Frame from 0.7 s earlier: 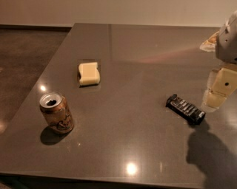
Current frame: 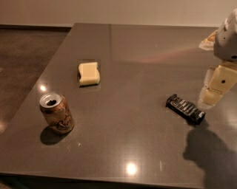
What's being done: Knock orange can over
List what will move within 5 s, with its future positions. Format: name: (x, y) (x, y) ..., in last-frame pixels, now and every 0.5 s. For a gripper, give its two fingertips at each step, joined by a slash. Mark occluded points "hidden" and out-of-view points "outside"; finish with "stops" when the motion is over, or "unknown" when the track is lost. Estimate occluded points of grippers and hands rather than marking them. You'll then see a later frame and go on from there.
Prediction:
orange soda can: (57, 113) (57, 113) (57, 113) (57, 113) (57, 113) (57, 113) (57, 113) (57, 113) (57, 113) (60, 108) (69, 94)
robot gripper: (204, 107)/(201, 46) (177, 108)/(174, 51) (148, 116)/(146, 58) (118, 126)/(116, 66) (89, 131)/(92, 73) (67, 134)/(74, 79) (59, 135)/(69, 81) (54, 134)/(65, 85) (53, 127)/(60, 95) (56, 116)/(61, 98) (67, 102)/(71, 84)

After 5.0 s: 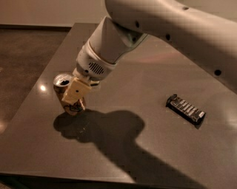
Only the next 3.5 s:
orange soda can: (69, 94) (86, 82) (103, 71) (117, 63) (126, 65) (135, 66) (126, 66) (114, 67)
robot gripper: (67, 102)/(71, 84) (84, 90)/(87, 74) (101, 78)/(103, 65) (115, 70)/(117, 59) (124, 71)/(125, 60) (133, 72)/(134, 60) (135, 77)/(136, 55) (135, 81)/(136, 49)

